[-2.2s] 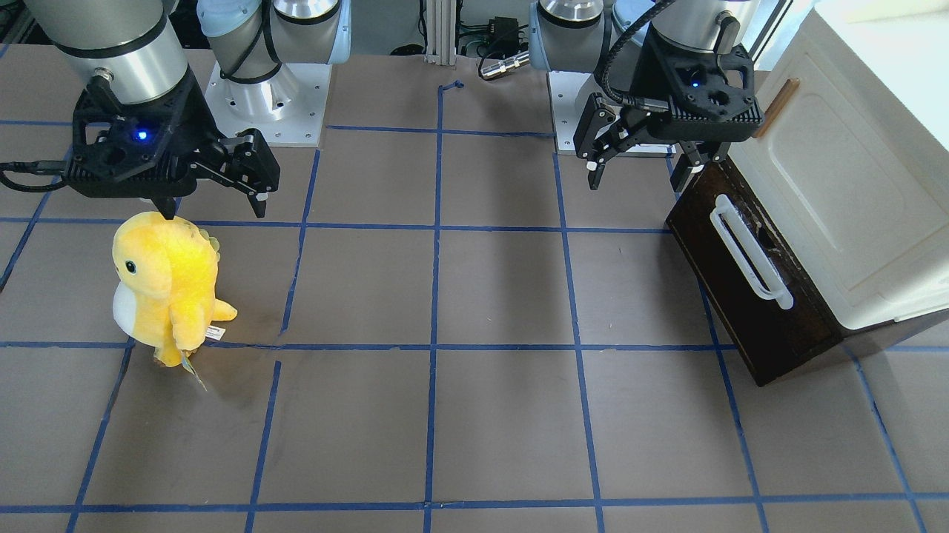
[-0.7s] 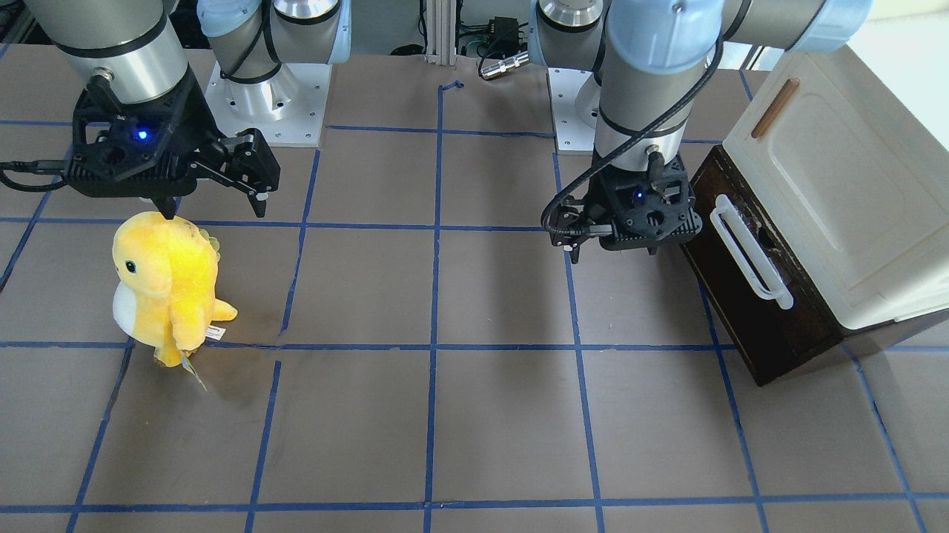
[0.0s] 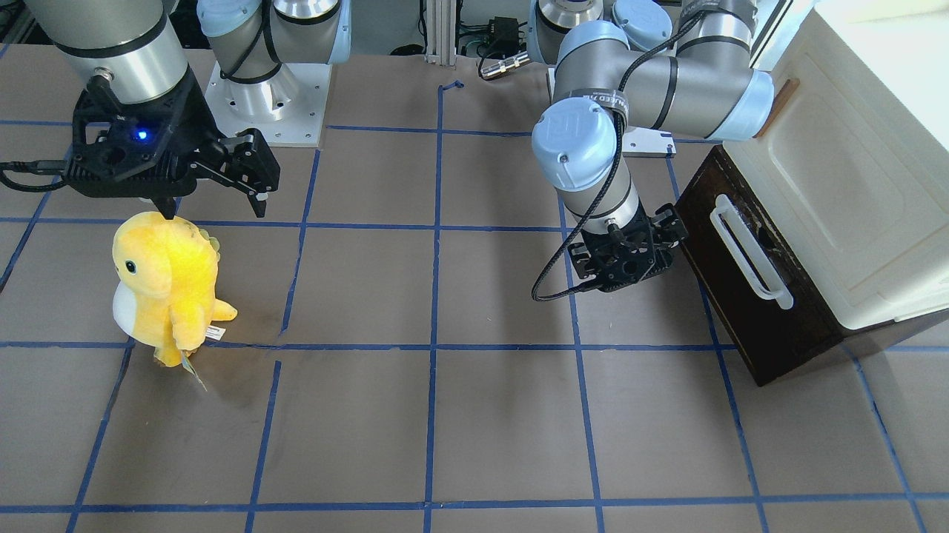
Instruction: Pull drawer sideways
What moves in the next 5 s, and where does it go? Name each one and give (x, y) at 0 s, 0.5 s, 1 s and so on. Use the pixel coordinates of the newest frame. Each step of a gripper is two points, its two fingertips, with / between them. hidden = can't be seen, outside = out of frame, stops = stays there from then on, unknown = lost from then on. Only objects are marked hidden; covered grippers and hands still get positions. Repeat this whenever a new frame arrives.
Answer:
robot's left gripper: (665, 253)/(608, 275) (701, 246)/(649, 272) (735, 249)/(686, 273) (753, 248)/(707, 271) (766, 249)/(723, 270) (772, 248)/(731, 268) (772, 247)/(733, 265) (769, 249)/(736, 265) (766, 251)/(738, 264) (762, 253)/(740, 263) (758, 254)/(739, 263)

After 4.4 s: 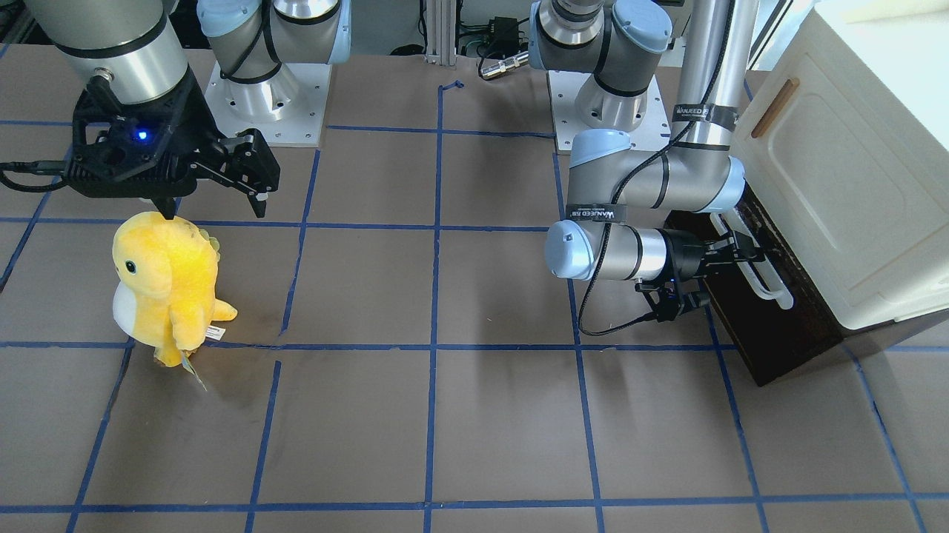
dark brown drawer with white handle: (802, 252) (802, 252) (802, 252) (802, 252) (800, 252) (798, 253) (796, 254) (784, 257) (769, 260) (760, 262) (753, 264)
robot's left gripper: (763, 253)/(740, 263) (759, 254)/(739, 263) (756, 255)/(742, 262) (755, 256)/(744, 261) (754, 257)/(744, 261) (753, 257)/(743, 262) (749, 261)/(739, 266) (739, 263)/(729, 268) (717, 265)/(707, 269) (709, 266)/(699, 270) (701, 268)/(691, 273)

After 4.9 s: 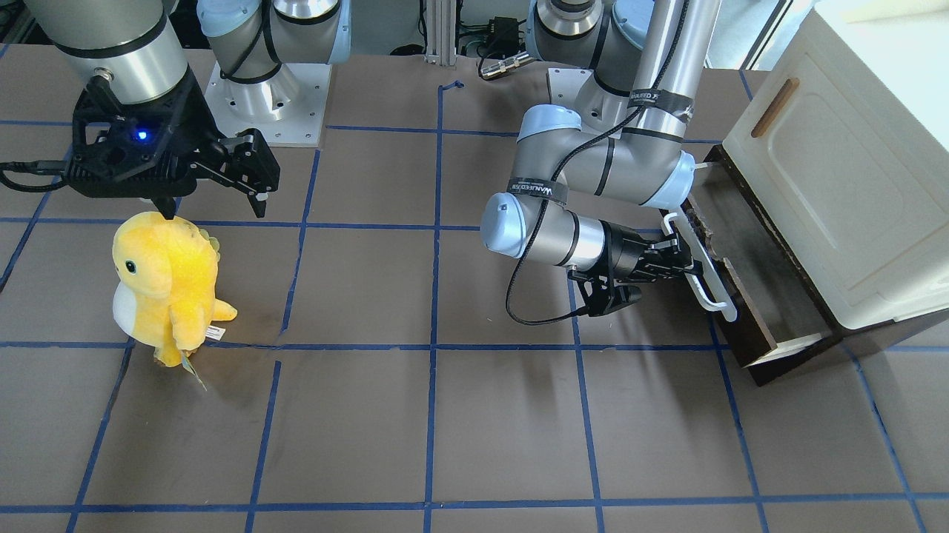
robot's left gripper: (702, 268)/(692, 272) (694, 271)/(684, 275) (693, 271)/(684, 276) (693, 272)/(683, 276) (694, 272)/(680, 278) (695, 268)/(665, 282) (643, 275)/(601, 285) (596, 253)/(536, 260) (608, 196)/(541, 201) (649, 154)/(581, 160) (666, 156)/(597, 159)

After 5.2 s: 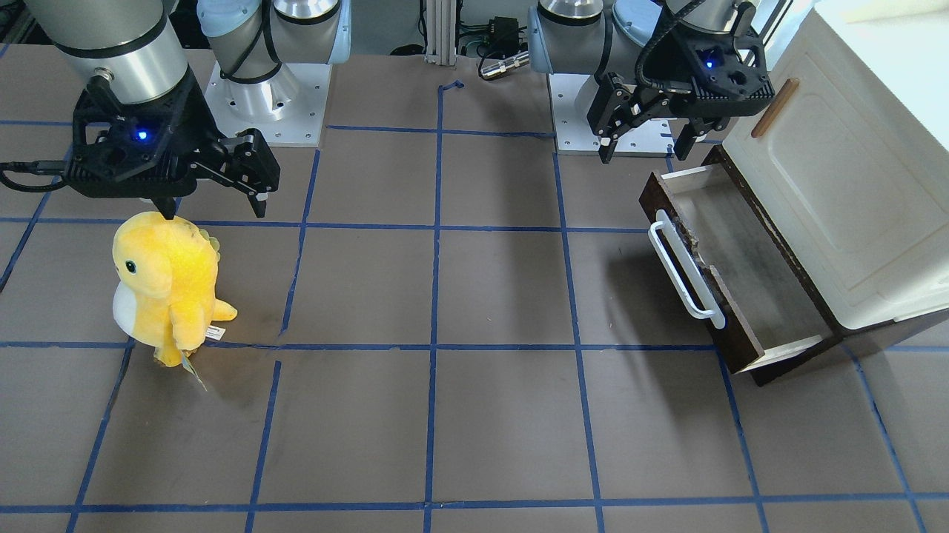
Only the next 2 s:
robot's left gripper: (673, 157)/(605, 161) (688, 173)/(618, 179) (693, 188)/(621, 193) stops

